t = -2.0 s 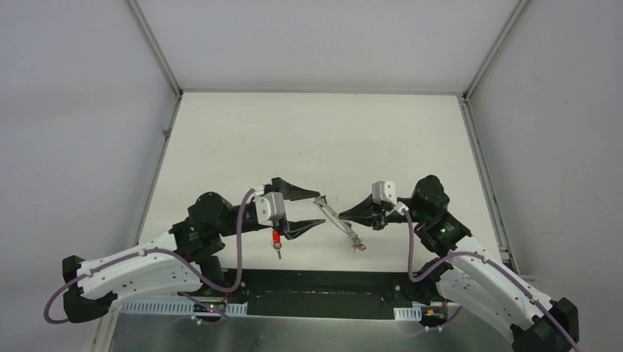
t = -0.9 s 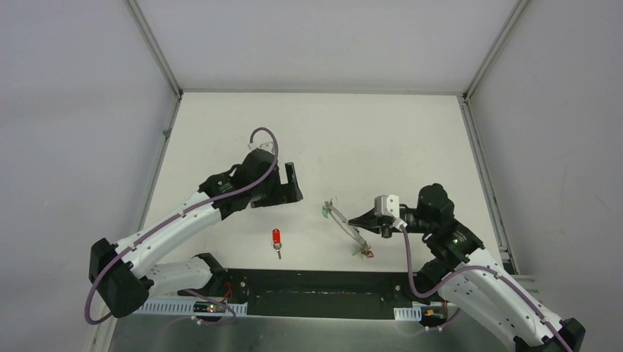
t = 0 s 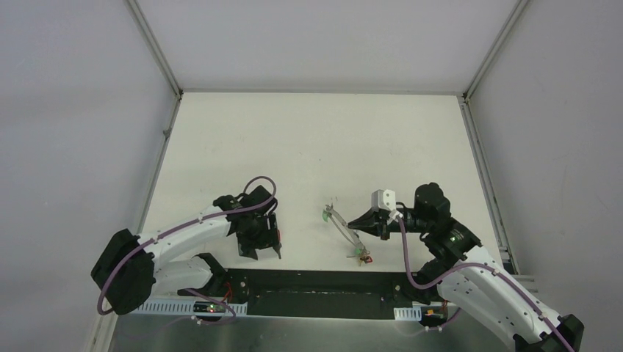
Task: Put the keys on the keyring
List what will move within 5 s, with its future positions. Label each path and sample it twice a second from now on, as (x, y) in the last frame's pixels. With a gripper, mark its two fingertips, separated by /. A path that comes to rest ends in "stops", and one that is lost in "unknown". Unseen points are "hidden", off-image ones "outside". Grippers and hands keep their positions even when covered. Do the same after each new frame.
key with red tag: (277, 242) (277, 242) (277, 242) (282, 239) (290, 232) (292, 231) (293, 233) (296, 234) (297, 234) (295, 231) (292, 214)
robot's left gripper: (261, 256)/(280, 251) (263, 248)/(280, 247) (270, 242)/(282, 243) (278, 241)/(282, 241) (285, 233)/(287, 233) (281, 232)/(292, 232) (292, 227)/(299, 228) (293, 230)/(299, 231) (290, 233)/(294, 233) (292, 234)/(292, 234) (293, 227)/(293, 227)

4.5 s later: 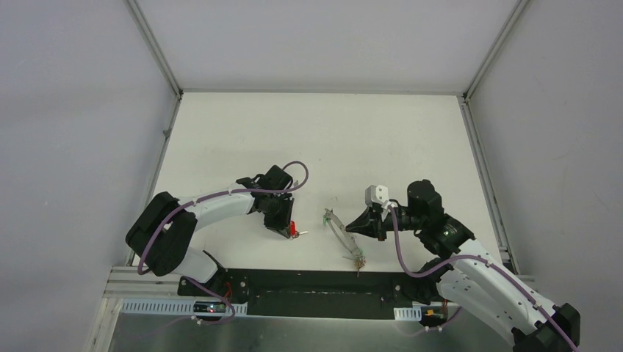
large metal keyring with tagged keys: (344, 235) (342, 233) (340, 230) (336, 231) (331, 235) (329, 236) (327, 236) (326, 236) (325, 238) stops
key with red tag: (295, 230) (292, 213) (289, 195) (295, 180) (313, 193) (314, 201) (318, 213) (321, 225) (319, 227) (316, 229) (312, 231)
robot's left gripper: (292, 235)/(292, 235) (293, 226)/(293, 226) (288, 191)/(288, 191) (289, 166)/(289, 166) (313, 174)/(313, 174) (311, 194)/(311, 194) (308, 217)/(308, 217) (319, 223)/(319, 223) stops
robot's right gripper: (346, 228)/(346, 228) (345, 226)/(345, 226) (342, 220)/(342, 220) (340, 224)/(340, 224) (334, 231)/(334, 230) (335, 231)/(335, 231) (332, 226)/(332, 226) (328, 227)/(328, 227) (326, 228)/(326, 228) stops

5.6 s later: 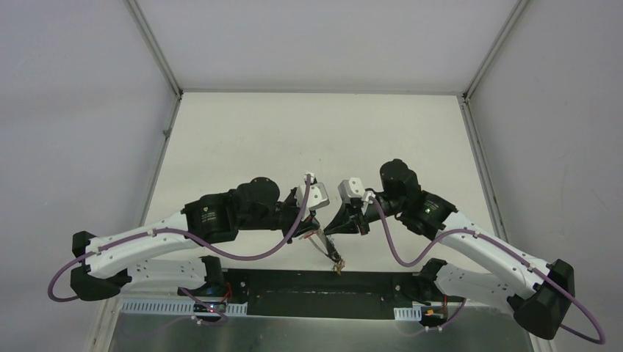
large metal keyring with tagged keys: (322, 241) (323, 241) (323, 242) (323, 242) (324, 242) (324, 242) (325, 241) (330, 235) (334, 228) (336, 220) (338, 212)
key with red tag: (311, 233) (312, 236) (312, 237) (312, 237) (314, 237) (315, 237) (317, 240) (322, 263) (326, 284) stops
robot's left gripper: (322, 225)/(322, 225) (322, 227)/(322, 227) (321, 227)/(321, 227) (321, 229)/(321, 229) (322, 230)/(322, 230) (324, 233)/(324, 233) (320, 233)/(320, 233) (299, 221)/(299, 222) (307, 217)/(320, 235) (312, 206)/(327, 215) (313, 211)/(328, 217)
robot's right gripper: (323, 232)/(323, 232) (324, 233)/(324, 232) (324, 232)/(324, 232) (324, 232)/(324, 232) (324, 233)/(324, 232) (324, 233)/(324, 232) (324, 232)/(324, 232) (325, 228)/(325, 228) (333, 211)/(333, 211) (339, 205)/(339, 205) (347, 187)/(358, 185)

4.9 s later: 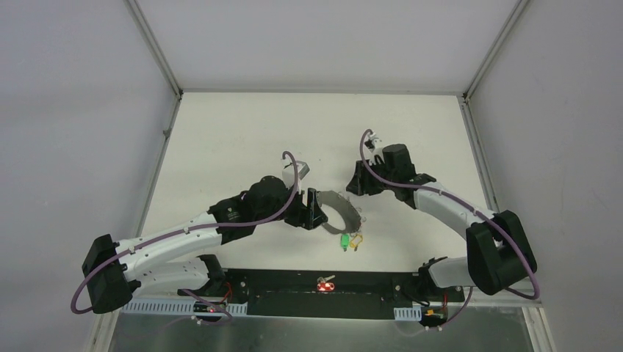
robot's left gripper: (313, 211)/(328, 217) (301, 214)/(320, 214) (304, 225)/(323, 223) (292, 213)/(312, 212) (285, 216)/(304, 212) (280, 218)/(299, 214) (278, 219)/(297, 214) (274, 218)/(293, 214) (281, 193)/(298, 199) (312, 178)/(317, 188) (328, 193)/(329, 204)
robot's right gripper: (347, 188)/(357, 186) (365, 184)/(382, 189) (363, 214)/(372, 220) (361, 211)/(370, 216) (340, 188)/(353, 188) (321, 189)/(329, 182) (318, 192)/(321, 188) (318, 188)/(318, 188) (321, 188)/(321, 187) (326, 191)/(326, 191) (329, 198)/(329, 198)

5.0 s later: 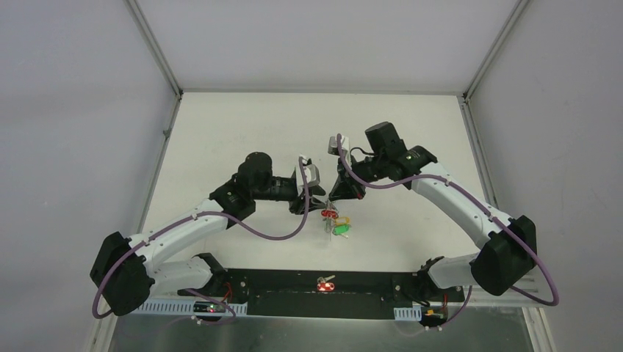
robot's left gripper: (327, 193)/(329, 203) (332, 197)/(332, 202) (331, 197)/(331, 197) (323, 188)/(323, 188) (324, 186)/(324, 186) (325, 187)/(325, 187) (319, 178)/(322, 191) (332, 191)/(333, 204) (335, 200)/(335, 200) (334, 201)/(334, 201) (332, 194)/(332, 194)
robot's right gripper: (329, 198)/(329, 198) (329, 198)/(329, 198) (328, 199)/(330, 187) (332, 191)/(336, 174) (328, 186)/(328, 178) (327, 186)/(326, 185) (332, 191)/(332, 191) (336, 197)/(336, 196) (336, 202)/(336, 201) (332, 202)/(335, 193) (336, 193)/(338, 187)

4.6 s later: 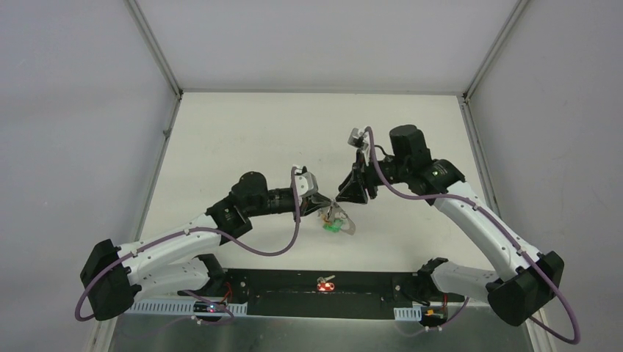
large metal keyring with tagged keys: (338, 218) (340, 212) (338, 209) (332, 210) (326, 209) (335, 205) stops
robot's left gripper: (332, 201)/(332, 201) (333, 193)/(333, 193) (331, 188)/(331, 188) (328, 184)/(328, 184) (328, 182)/(328, 182) (328, 181)/(328, 181) (325, 187)/(325, 187) (327, 192)/(327, 192) (328, 192)/(328, 192) (325, 189)/(325, 189) (324, 184)/(324, 184)

